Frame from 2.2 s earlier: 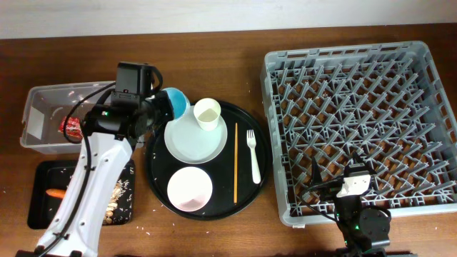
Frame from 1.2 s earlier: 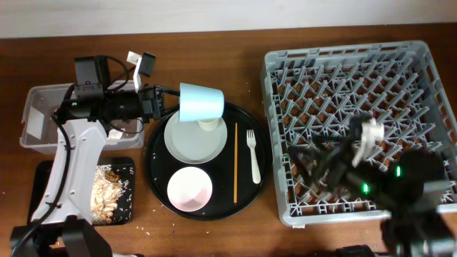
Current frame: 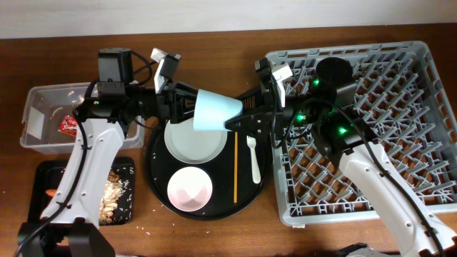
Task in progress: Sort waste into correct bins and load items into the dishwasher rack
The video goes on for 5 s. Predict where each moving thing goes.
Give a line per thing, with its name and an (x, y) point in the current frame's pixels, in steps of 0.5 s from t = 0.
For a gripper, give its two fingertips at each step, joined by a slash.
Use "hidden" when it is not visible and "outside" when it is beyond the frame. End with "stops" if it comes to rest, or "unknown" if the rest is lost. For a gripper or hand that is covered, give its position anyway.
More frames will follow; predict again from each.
light blue cup: (217, 111) (267, 88) (326, 101) (313, 116) (311, 118) (310, 120) stops
cream white cup: hidden (207, 114) (207, 114) (207, 114) (207, 114) (207, 114) (208, 116) (206, 107) (207, 93) (222, 96) (221, 95)
robot's left gripper: (213, 99)/(213, 104) (176, 84)/(178, 88) (174, 99)/(182, 99) (176, 103)/(185, 104) (175, 104)/(185, 104) (182, 106)/(201, 106) (190, 117)/(201, 116) (197, 117)/(197, 117) (188, 81)/(188, 81) (210, 88)/(210, 88) (209, 88)/(209, 88)
robot's right gripper: (227, 123)/(227, 108) (273, 96)/(278, 92) (323, 108)/(342, 110) (309, 114)/(326, 115) (305, 119)/(330, 121) (309, 103)/(338, 104) (310, 108)/(338, 109) (310, 109)/(338, 110) (270, 114)/(288, 107) (239, 122)/(235, 102) (237, 110)/(234, 96)

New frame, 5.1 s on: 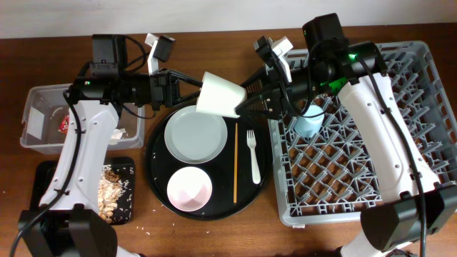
cream white cup: (221, 95) (224, 93) (249, 82) (276, 76) (291, 78) (288, 86) stops
robot's left gripper: (209, 87)/(209, 87) (221, 96)/(222, 97) (203, 93)/(210, 95) (190, 102)/(200, 103) (190, 105)/(200, 106) (190, 106)/(200, 106) (189, 107)/(200, 107) (175, 133)/(182, 132) (159, 176)/(167, 176) (164, 193)/(174, 192) (169, 191)/(174, 190)
robot's right gripper: (237, 108)/(235, 96) (246, 95)/(243, 83) (258, 82)/(262, 74) (308, 83)/(324, 83) (292, 79)/(308, 76) (288, 86)/(303, 83) (282, 83)/(313, 77) (276, 96)/(311, 91) (283, 122)/(318, 119) (281, 128)/(316, 125) (281, 127)/(315, 124)

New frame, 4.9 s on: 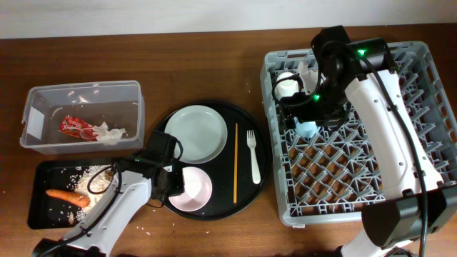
pink bowl: (190, 189) (199, 169) (207, 148) (207, 145) (209, 151) (216, 150) (221, 142) (226, 134) (242, 127) stops
robot's left gripper: (167, 189)/(176, 188) (170, 177)/(170, 177) (192, 146)/(192, 146) (191, 148)/(191, 148) (185, 149)/(185, 149) (192, 153)/(192, 153) (199, 153)/(199, 153) (209, 138)/(209, 138) (221, 120)/(221, 120) (222, 127)/(222, 127) (226, 129)/(226, 129)
robot's right gripper: (281, 127)/(315, 124) (282, 130)/(316, 127) (282, 131)/(316, 127) (282, 131)/(316, 127) (282, 131)/(316, 127) (282, 131)/(316, 127) (283, 133)/(317, 129) (298, 129)/(332, 128) (267, 129)/(291, 124) (264, 122)/(278, 120) (258, 122)/(267, 121)

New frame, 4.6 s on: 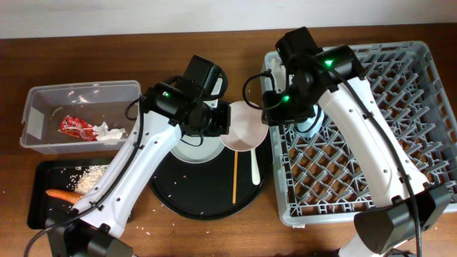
pink bowl: (243, 126) (243, 123) (262, 115) (307, 99) (352, 84) (379, 74) hidden (339, 92) (337, 92) (335, 93) (333, 94)
robot's left gripper: (223, 127)/(223, 127) (226, 129)/(226, 129) (214, 120)/(236, 118) (182, 105)/(223, 106) (182, 105)/(223, 106) (182, 105)/(223, 106) (182, 105)/(223, 106) (182, 105)/(223, 106) (182, 105)/(223, 106) (182, 105)/(223, 106) (174, 99)/(216, 99)
robot's right gripper: (263, 121)/(277, 119) (266, 121)/(266, 121) (260, 113)/(260, 113) (329, 52)/(330, 52) (387, 51)/(387, 51) (364, 65)/(366, 64) (317, 77)/(339, 65) (342, 85)/(350, 88) (354, 81)/(354, 81) (343, 72)/(348, 75) (248, 107)/(259, 104)

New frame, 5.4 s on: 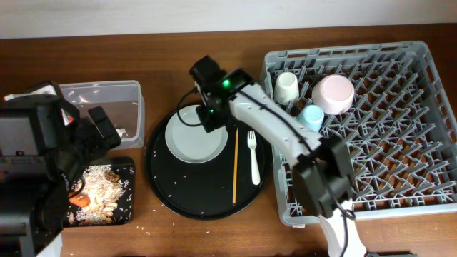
pale grey plate: (196, 134) (196, 134) (249, 118) (347, 95) (380, 111) (375, 127) stops
wooden chopstick: (236, 163) (236, 163) (236, 162) (236, 162) (236, 162) (236, 162) (236, 162) (236, 162) (235, 162) (267, 152) (319, 138)
robot's left gripper: (57, 139)/(105, 118) (58, 148)/(107, 127) stops
robot's right gripper: (206, 124)/(220, 118) (217, 127)/(227, 122) (238, 100)/(239, 100) (428, 90)/(428, 90) (408, 96)/(408, 96) (381, 106)/(416, 95) (270, 124)/(279, 123) (226, 155)/(235, 154) (233, 158)/(236, 158) (235, 139)/(236, 139) (319, 133)/(319, 133)

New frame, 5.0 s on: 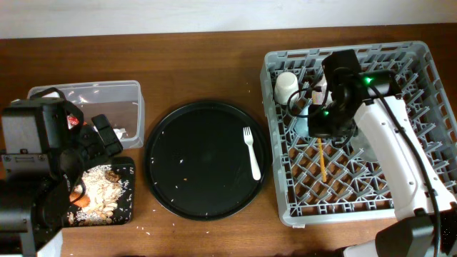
wooden chopstick: (319, 138) (291, 146) (291, 154) stops
white plastic fork: (252, 153) (252, 153) (252, 153) (252, 153) (252, 153) (250, 151) (263, 144) (286, 142) (285, 146) hidden hidden
robot's right gripper: (319, 133)/(319, 133) (290, 141)/(290, 141) (284, 136)/(293, 136) (241, 141)/(250, 139) (248, 142)/(257, 140) (248, 145)/(249, 145) (254, 126)/(254, 126) (285, 133)/(285, 133) (284, 136)/(294, 135) (267, 98)/(306, 97) (401, 116)/(455, 122)

